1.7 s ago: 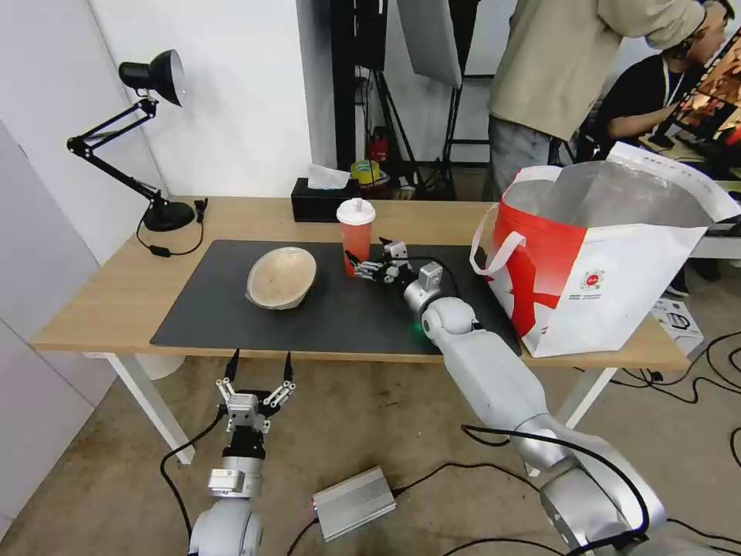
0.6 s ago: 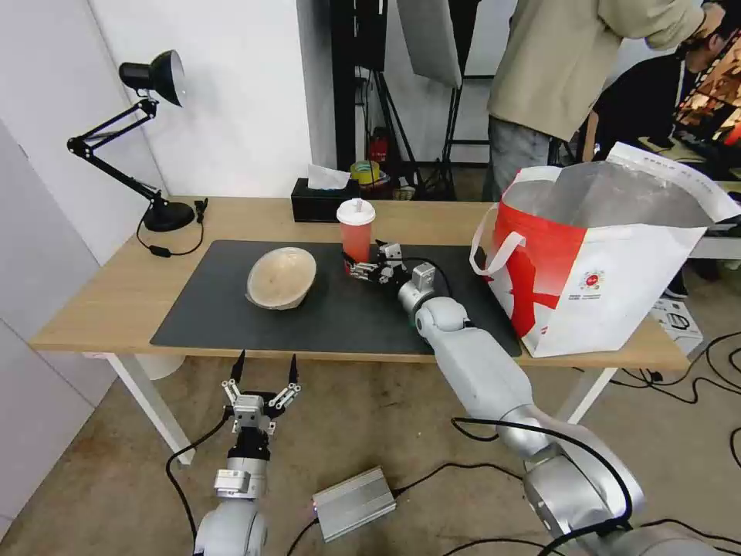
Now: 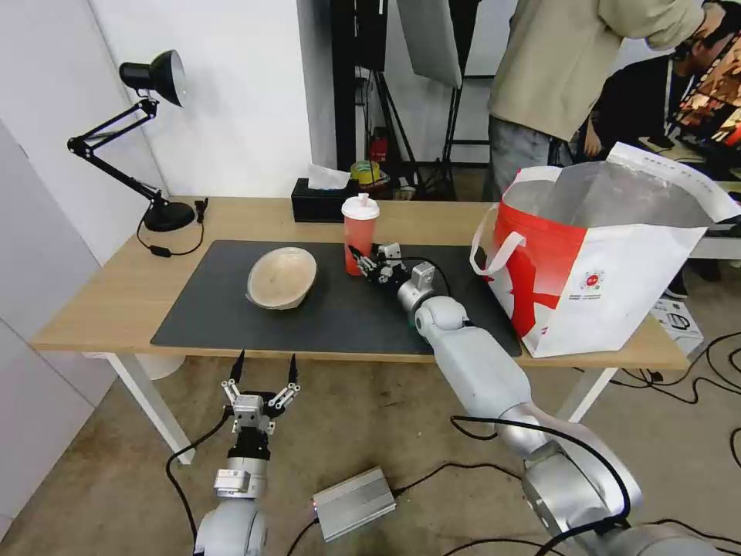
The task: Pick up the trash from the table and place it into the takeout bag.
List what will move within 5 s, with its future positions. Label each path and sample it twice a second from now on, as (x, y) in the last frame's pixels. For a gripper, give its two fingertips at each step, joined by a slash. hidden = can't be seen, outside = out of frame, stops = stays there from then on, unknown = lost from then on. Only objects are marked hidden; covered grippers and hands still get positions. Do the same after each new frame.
red cup with white lid: (359, 234) (359, 233) (358, 224) (362, 203) (373, 173) (387, 133) (413, 99) (472, 79) (529, 62) (570, 84) (610, 101)
robot's left gripper: (242, 354)/(295, 357) (242, 355)/(295, 358) (237, 350)/(290, 352) (232, 353)/(287, 355) (222, 348)/(279, 351) (230, 348)/(286, 351) (229, 347)/(285, 351) (238, 346)/(294, 352) (245, 342)/(301, 351) (253, 343)/(309, 353) (259, 343)/(315, 354)
robot's right gripper: (365, 242)/(352, 247) (360, 245)/(359, 245) (359, 236)/(358, 236) (362, 215)/(361, 216) (364, 190)/(363, 190) (375, 150)/(374, 150) (402, 118)/(401, 119) (465, 89)/(464, 90) (520, 90)/(519, 91) (559, 109)/(558, 110) (604, 124)/(603, 125)

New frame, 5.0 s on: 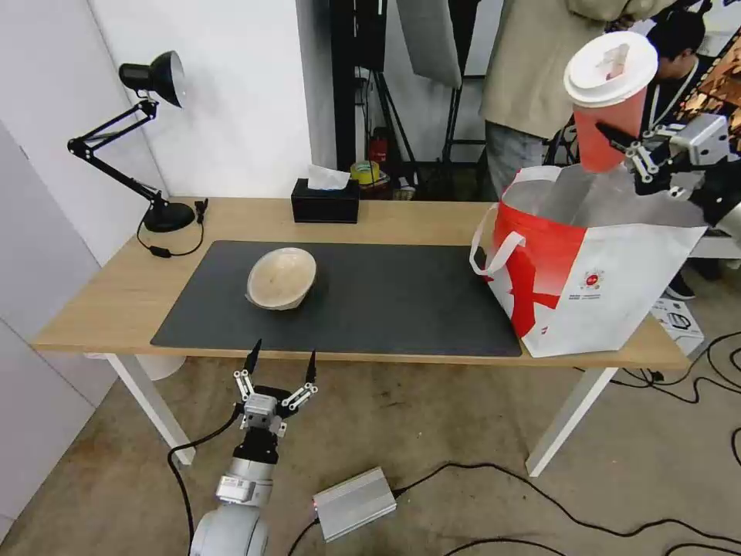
red cup with white lid: (609, 100) (618, 113) (628, 125) (625, 138) (609, 162) (606, 170) (608, 160) (602, 179) (596, 199) hidden hidden
robot's right gripper: (604, 123)/(602, 125) (624, 132)/(622, 133) (638, 141)/(637, 142) (637, 153)/(635, 154) (618, 172)/(617, 173) (615, 181)/(614, 182) (618, 170)/(617, 171) (624, 170)/(623, 172) (626, 173)/(611, 196) (636, 166)/(603, 217) (642, 163)/(606, 215)

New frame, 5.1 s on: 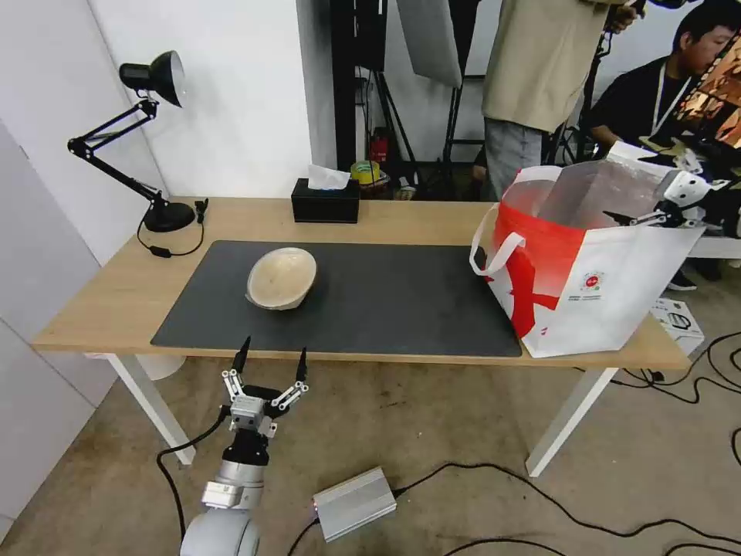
robot's left gripper: (248, 341)/(305, 351) (241, 344)/(300, 354) (219, 345)/(281, 354) (207, 342)/(272, 349) stops
robot's right gripper: (644, 158)/(607, 211) (642, 139)/(596, 192) (656, 77)/(583, 126) (643, 100)/(564, 136) (626, 175)/(548, 203) (610, 228)/(535, 248) (597, 266)/(527, 283) (587, 301)/(518, 318) (575, 320)/(508, 337) (569, 327)/(504, 348) (564, 331)/(501, 353)

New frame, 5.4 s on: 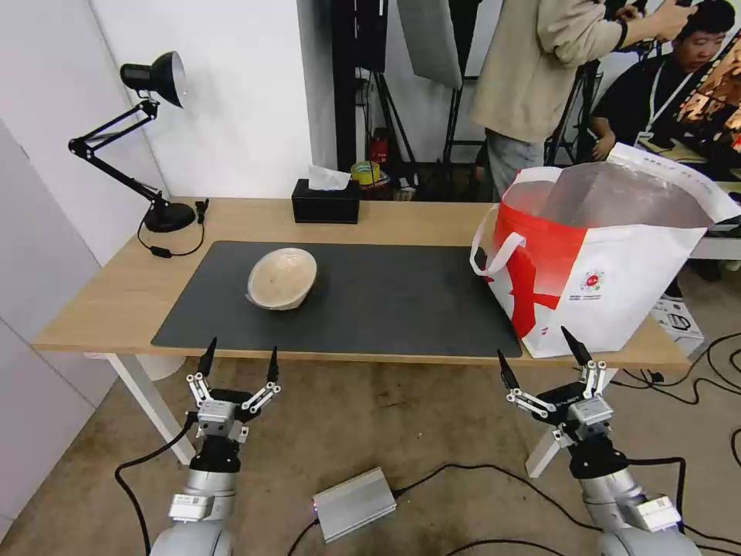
robot's left gripper: (214, 342)/(276, 351) (212, 341)/(276, 349) (209, 332)/(273, 341) (208, 313)/(272, 324) (200, 285)/(265, 300) (241, 262)/(297, 288) (280, 259)/(326, 293) (287, 255)/(327, 294) (272, 245)/(307, 287) (275, 252)/(307, 293) (276, 260)/(307, 300)

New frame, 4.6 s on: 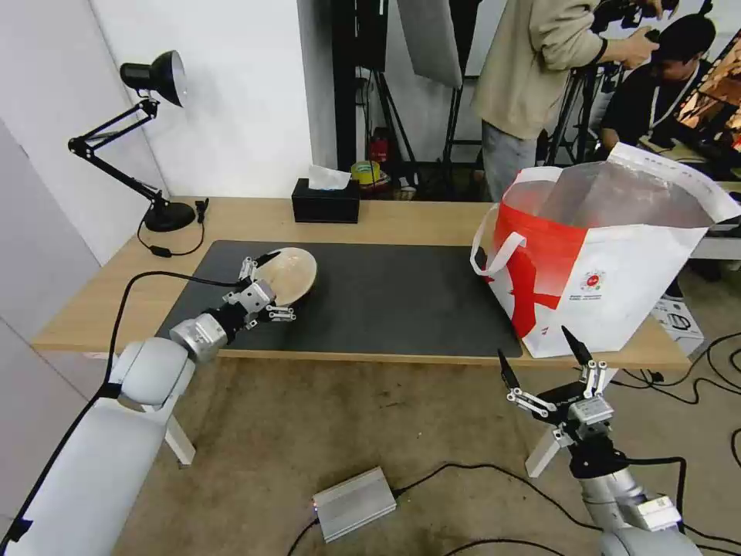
robot's left gripper: (276, 253)/(308, 294) (276, 262)/(306, 302) (276, 265)/(304, 306) (278, 269)/(304, 309) (282, 267)/(305, 307) (280, 269)/(303, 308) (275, 270)/(298, 309) (279, 275)/(296, 303) (288, 285)/(293, 292) (292, 289)/(293, 289) (296, 289)/(297, 290)

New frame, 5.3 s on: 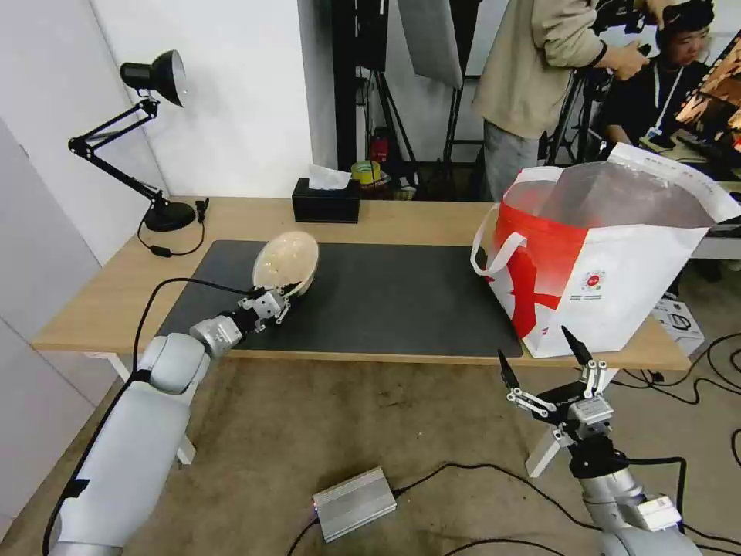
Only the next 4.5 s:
beige paper bowl: (286, 265) (314, 238) (347, 208) (405, 168) (463, 129) (512, 124) (545, 119) (552, 127) (552, 151) (548, 169)
robot's left gripper: (302, 284)/(302, 284) (319, 263)/(320, 264) (365, 230)/(365, 231) (427, 198)/(427, 199) (484, 157)/(484, 158) (542, 145)/(542, 146) (558, 151)/(558, 152) (560, 159)/(560, 160) (554, 183)/(554, 184) (546, 201)/(546, 201)

